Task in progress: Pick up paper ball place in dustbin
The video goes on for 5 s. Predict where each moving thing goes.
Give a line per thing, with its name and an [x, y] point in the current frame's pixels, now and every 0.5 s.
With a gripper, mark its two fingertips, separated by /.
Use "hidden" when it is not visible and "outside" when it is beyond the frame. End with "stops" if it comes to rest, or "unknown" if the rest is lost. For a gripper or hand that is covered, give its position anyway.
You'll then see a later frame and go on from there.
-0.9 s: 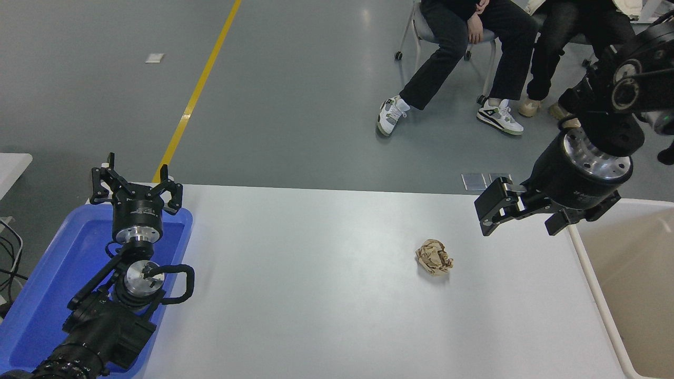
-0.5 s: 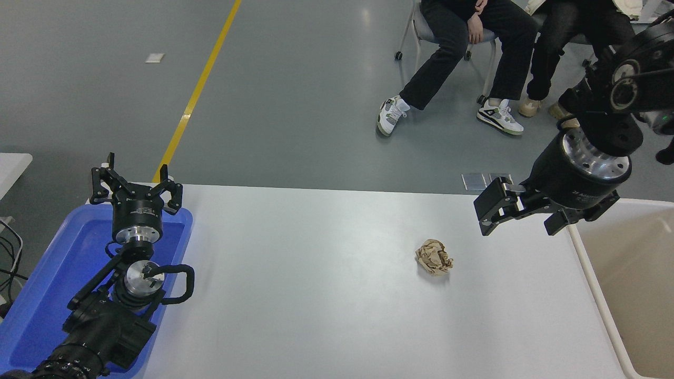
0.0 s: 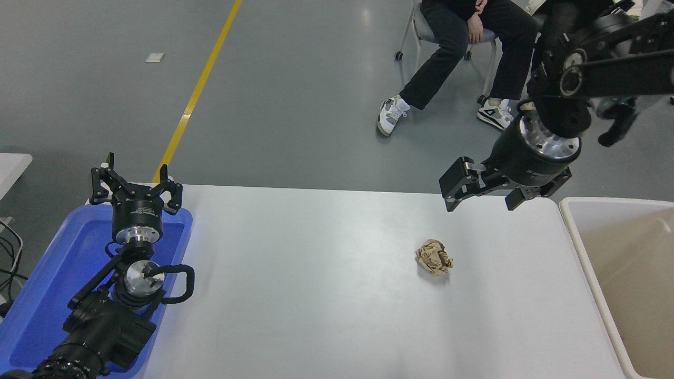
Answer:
crumpled brown paper ball: [434, 257] [434, 257] [434, 257] [434, 257] [434, 257] [434, 257] [434, 258] [424, 253] [456, 205] [517, 138] [640, 74]
right gripper: [450, 210]/[511, 208] [420, 204]/[473, 206] [409, 222]/[451, 221] [410, 232]/[441, 230] [412, 241]/[436, 240] [415, 248]/[438, 247] [417, 253]/[435, 252] [412, 246]/[427, 247] [450, 192]/[463, 199] [511, 123]/[521, 133] outside

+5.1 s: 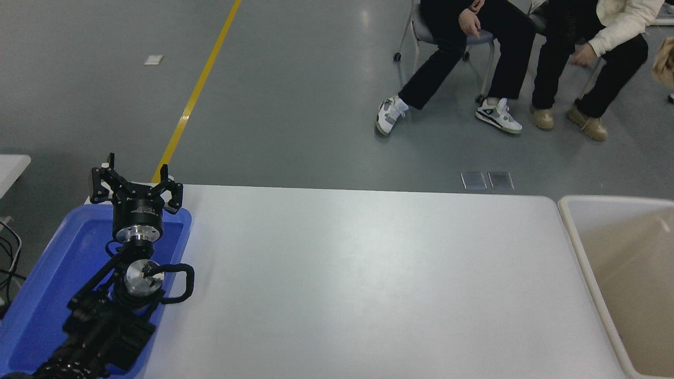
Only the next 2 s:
crumpled brown paper ball: [668, 61] hidden [673, 228] [669, 279] hidden
right gripper: outside outside outside [662, 304]/[673, 296] [662, 260]/[672, 252]

